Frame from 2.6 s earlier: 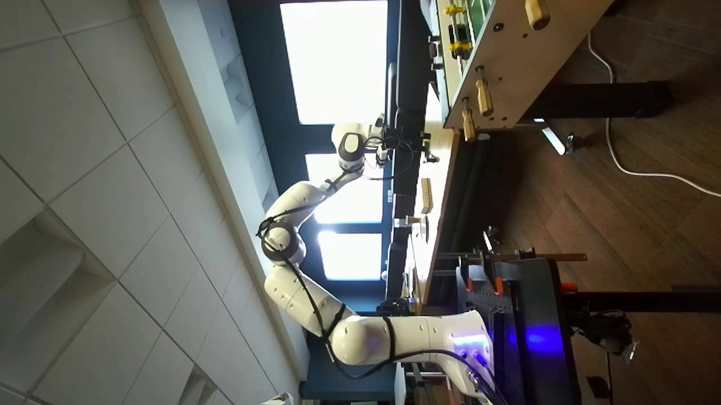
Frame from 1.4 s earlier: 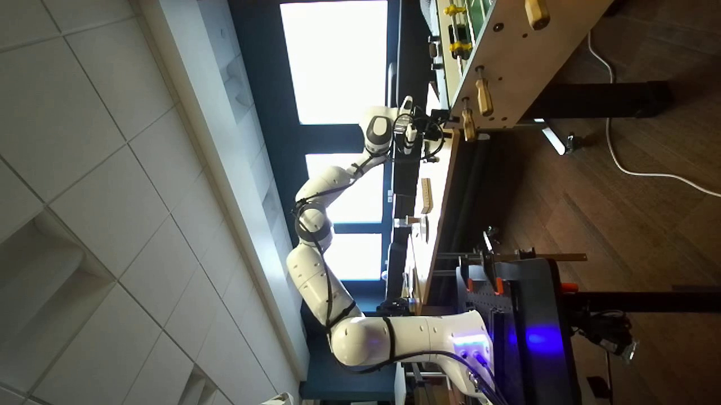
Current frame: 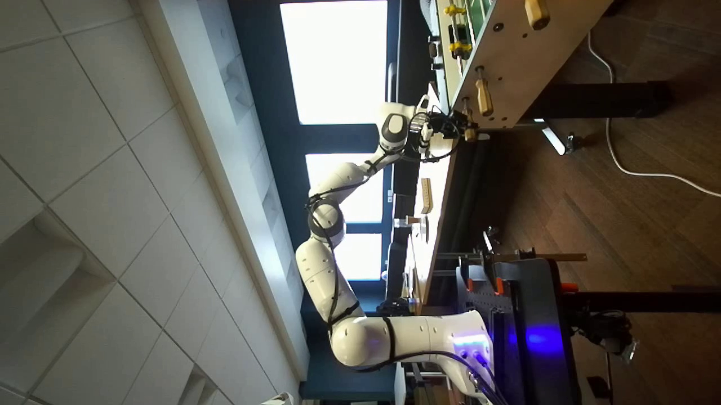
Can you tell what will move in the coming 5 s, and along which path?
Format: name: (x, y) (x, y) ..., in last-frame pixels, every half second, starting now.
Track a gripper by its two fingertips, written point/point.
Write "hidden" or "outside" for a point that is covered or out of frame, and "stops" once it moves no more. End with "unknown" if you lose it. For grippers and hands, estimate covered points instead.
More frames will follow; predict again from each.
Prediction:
wooden foosball rod handle: (469, 125) (469, 125) (470, 130) (471, 145) (473, 162) (475, 171) stops
gripper: (477, 126)/(473, 132) (477, 126)/(473, 133) (477, 131)/(473, 137) (479, 144)/(475, 149) (482, 164)/(477, 169) (479, 176)/(475, 181) (459, 197)/(455, 201) (420, 199)/(416, 210) (388, 196)/(387, 207) (379, 174)/(378, 186) (380, 144)/(379, 157)

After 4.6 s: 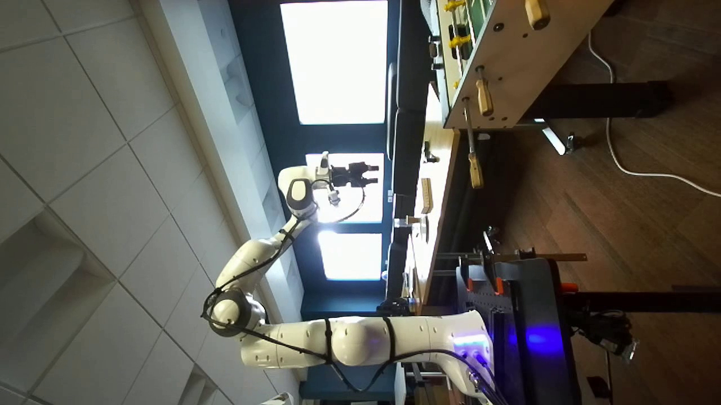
gripper: (378, 168)/(377, 180) (381, 138)/(379, 151) (392, 111)/(390, 128) (411, 99)/(407, 120) (425, 97)/(419, 118) (439, 99)/(432, 120) (456, 100)/(447, 121) (468, 91)/(459, 112) (480, 84)/(471, 105) (490, 84)/(481, 105) (495, 92)/(490, 102)

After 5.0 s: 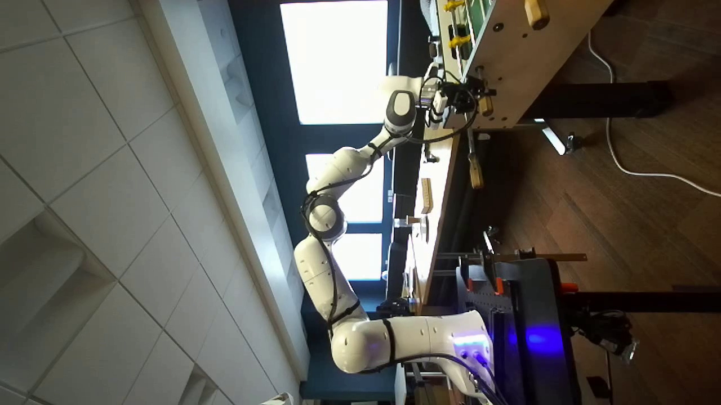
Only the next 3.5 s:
wooden foosball rod handle: (484, 97) (484, 98) (486, 105) (487, 119) (490, 135) (493, 153) (495, 169) (496, 183)
gripper: (495, 92)/(490, 102) (495, 93)/(491, 101) (496, 98)/(491, 106) (498, 113)/(494, 120) (501, 129)/(496, 135) (504, 147)/(499, 152) (507, 165)/(502, 170) (509, 179)/(504, 183)

